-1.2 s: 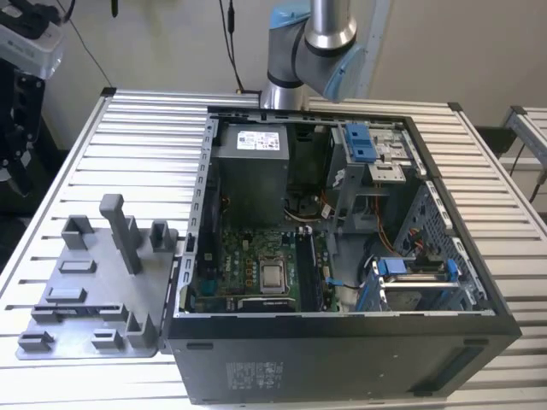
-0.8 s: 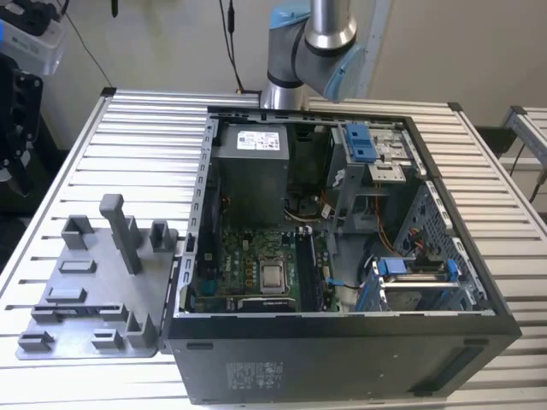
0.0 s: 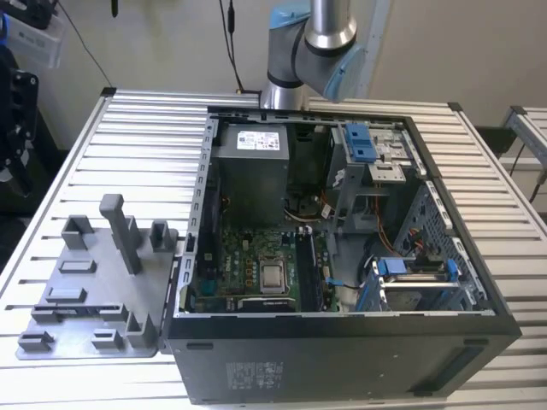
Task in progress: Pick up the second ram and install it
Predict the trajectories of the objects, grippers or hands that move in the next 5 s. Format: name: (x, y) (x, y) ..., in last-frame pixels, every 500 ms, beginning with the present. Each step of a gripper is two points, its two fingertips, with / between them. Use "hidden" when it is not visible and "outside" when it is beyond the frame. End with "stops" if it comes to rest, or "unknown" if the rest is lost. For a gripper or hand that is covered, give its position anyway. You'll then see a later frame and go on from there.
black robot gripper: (24, 196)/(30, 190) (24, 196)/(30, 190) (24, 196)/(30, 191) (25, 196)/(30, 191) (24, 198)/(32, 190) (19, 206)/(39, 184) (18, 208)/(41, 183) (19, 209)/(42, 184) (22, 212)/(45, 187) (26, 215)/(47, 190) (28, 218)/(48, 192)

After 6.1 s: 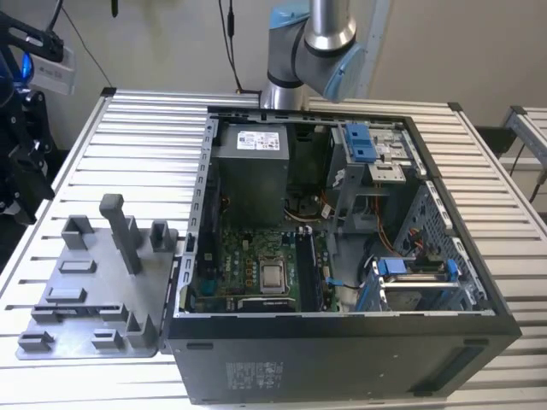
black robot gripper: (32, 223)/(51, 197) (35, 227)/(53, 202) (37, 231)/(55, 206) (39, 235)/(57, 211) (41, 241)/(59, 216) (43, 246)/(60, 220) (45, 250)/(62, 224) (46, 253)/(63, 228) (47, 254)/(64, 229) (48, 255)/(64, 230) (49, 258)/(65, 232)

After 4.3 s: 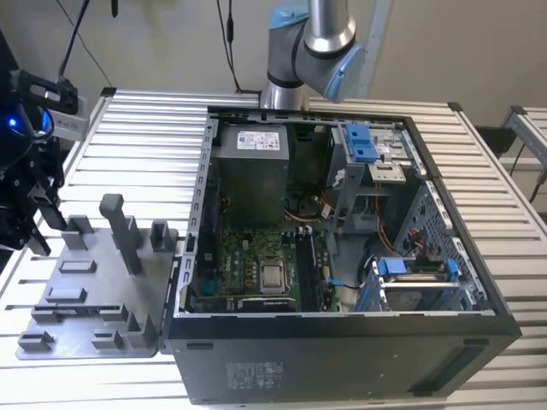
black robot gripper: (47, 255)/(64, 229) (48, 257)/(65, 231) (50, 260)/(66, 234) (53, 264)/(68, 238) (55, 269)/(70, 243) (57, 273)/(72, 247) (58, 276)/(73, 251) (59, 278)/(74, 253) (60, 280)/(75, 255) (62, 285)/(76, 260) (63, 289)/(78, 264)

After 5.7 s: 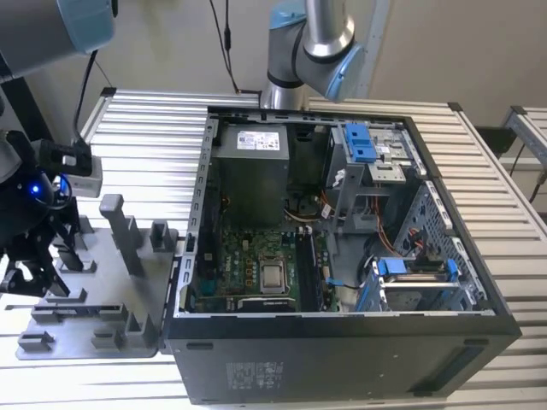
black robot gripper: (66, 296)/(80, 270) (67, 297)/(82, 272) (70, 300)/(83, 275) (72, 302)/(85, 278) (74, 306)/(85, 281) (74, 308)/(86, 283) (75, 310)/(87, 285) stops

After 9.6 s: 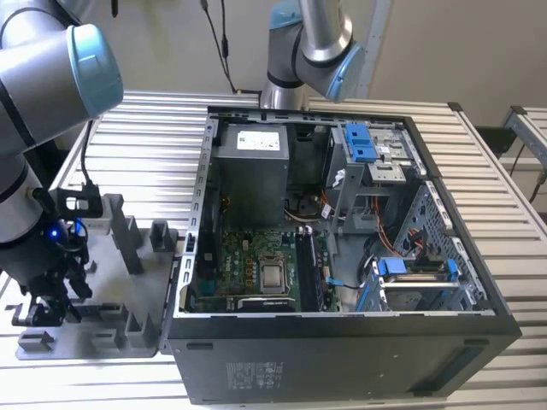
dark RAM stick: (78, 311) (78, 310) (78, 310) (78, 309) (79, 308) (79, 308) (79, 308) (77, 306) (75, 303) (73, 300) (71, 295)
black robot gripper: (79, 321)/(90, 297) (80, 319)/(89, 299) (82, 316)/(88, 301) (83, 314)/(87, 303) (84, 311)/(86, 305) (84, 311)/(86, 306) (84, 311)/(86, 306) (82, 308)/(85, 303) (80, 305)/(83, 300) (78, 301)/(81, 296) (76, 297)/(78, 292)

